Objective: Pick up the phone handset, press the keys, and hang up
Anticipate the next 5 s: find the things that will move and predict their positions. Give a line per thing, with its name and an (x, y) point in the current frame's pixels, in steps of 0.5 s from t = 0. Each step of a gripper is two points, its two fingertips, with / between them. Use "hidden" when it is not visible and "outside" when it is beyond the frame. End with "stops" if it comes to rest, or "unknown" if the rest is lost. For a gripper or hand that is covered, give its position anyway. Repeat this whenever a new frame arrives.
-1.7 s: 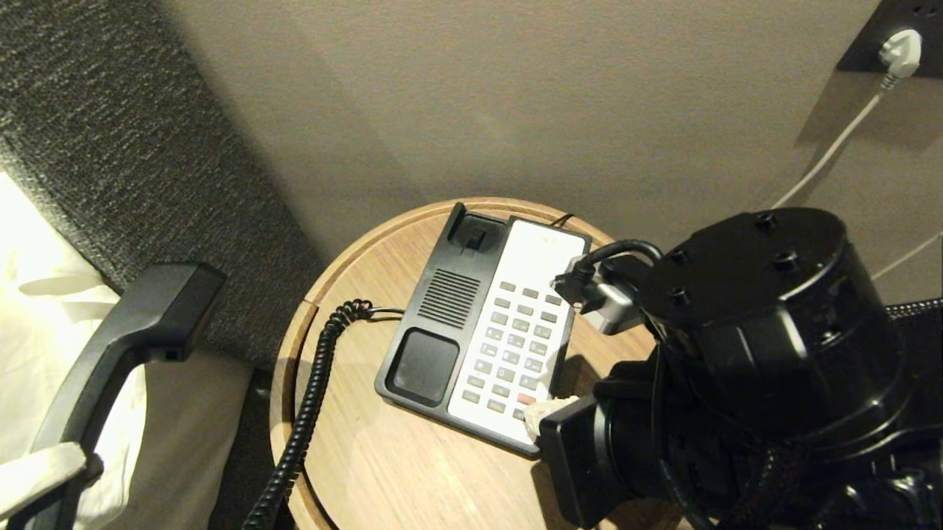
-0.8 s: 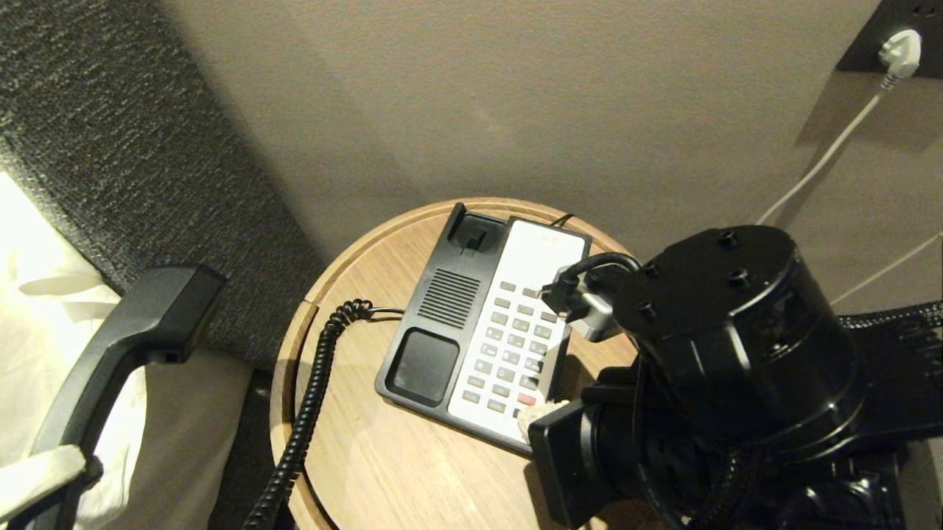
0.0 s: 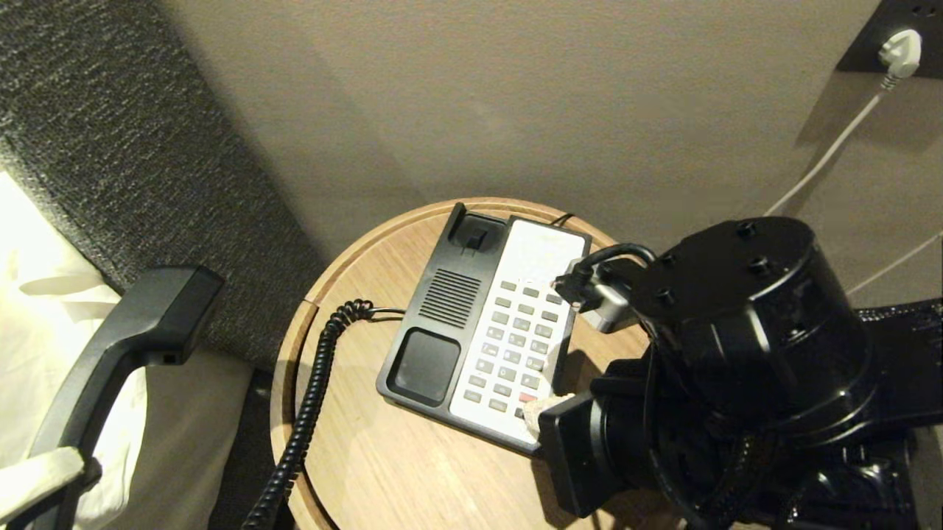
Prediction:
black phone handset: (94, 418) (97, 421) (201, 395) (312, 367) (391, 319) (414, 291) (421, 286) (426, 287) (431, 290) (437, 297) (442, 300)
robot's left gripper: (85, 463)/(65, 456) (89, 466)/(71, 459) (119, 414)/(114, 416) (282, 334)/(310, 351) (380, 284)/(413, 299) (397, 260)/(431, 273) (395, 253)/(430, 265) (399, 247)/(437, 256) (411, 259)/(450, 268) (419, 270)/(457, 278) (422, 284)/(458, 293)
robot's right gripper: (534, 408)/(537, 407) (532, 389)/(535, 388) (616, 372)/(618, 371) (727, 341)/(729, 340) (777, 348)/(779, 347) (808, 353)/(809, 352) (810, 356)/(812, 355) (811, 369)/(813, 369) stops

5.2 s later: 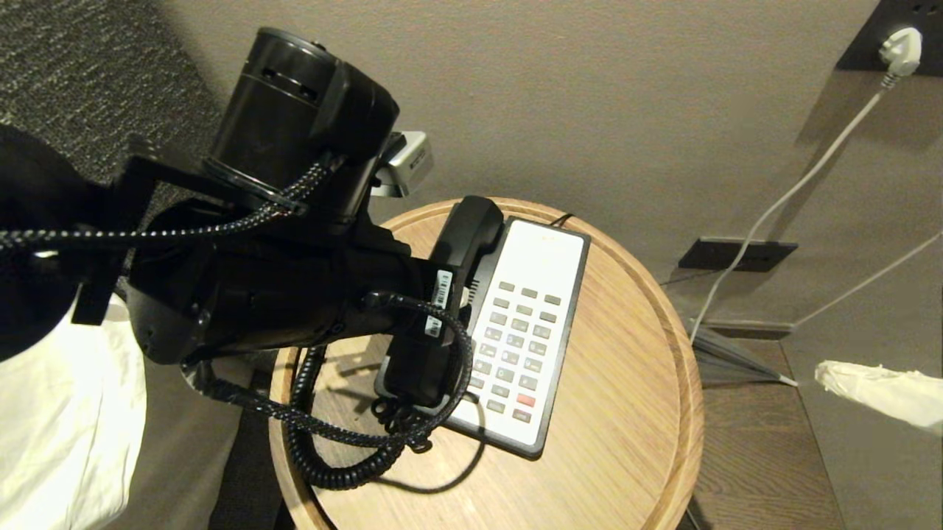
robot's left gripper: (423, 285)/(460, 294) (420, 285)/(469, 297) (403, 269)/(483, 287) (349, 269)/(425, 280) (286, 251)/(290, 250) (172, 269)/(176, 269) (114, 258)/(117, 257) (108, 256)/(111, 255) stops
robot's right gripper: (819, 370)/(820, 370) (822, 372)/(823, 371) (822, 390)/(824, 389) (815, 395)/(816, 394) (730, 366)/(732, 366) (588, 369)/(590, 369) (537, 408)/(539, 407) (524, 420)/(527, 419) (531, 410)/(533, 409) stops

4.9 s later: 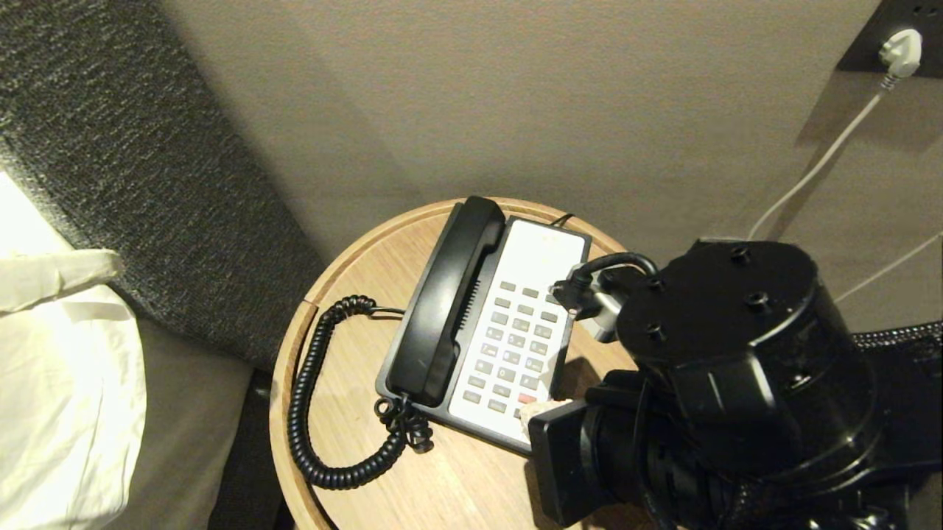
robot's left gripper: (104, 258)/(107, 257) (99, 258)/(102, 257) (96, 267)/(99, 266) (37, 307)/(40, 305) outside outside outside stops
robot's right gripper: (527, 413)/(530, 412) (523, 416)/(525, 415) (528, 394)/(530, 393) (551, 370)/(554, 369) (585, 344)/(587, 343) (602, 331)/(604, 331) (615, 331)/(617, 331) (633, 326)/(635, 326) (793, 259)/(795, 259) outside outside

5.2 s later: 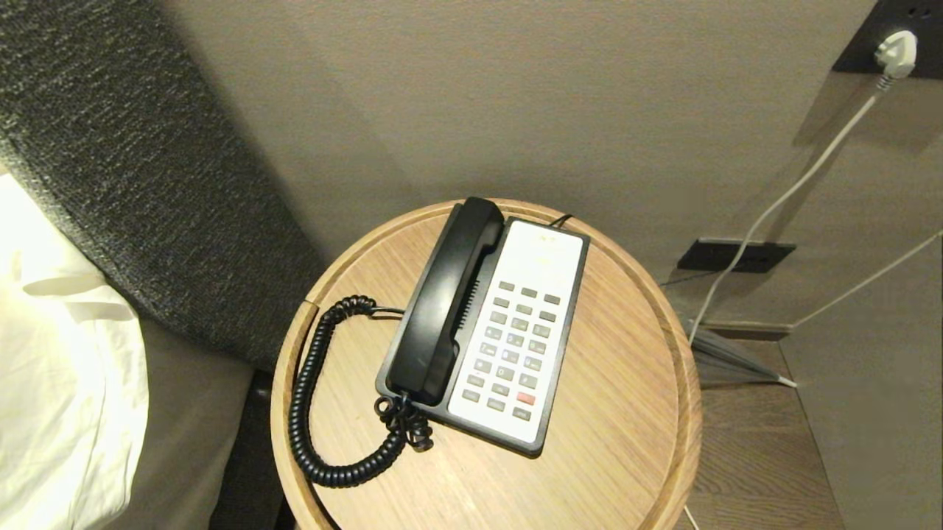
black phone handset: (445, 300) (445, 300) (445, 300) (445, 300) (445, 300) (445, 301) (448, 302) (451, 307) (454, 315) (455, 324) (456, 330)

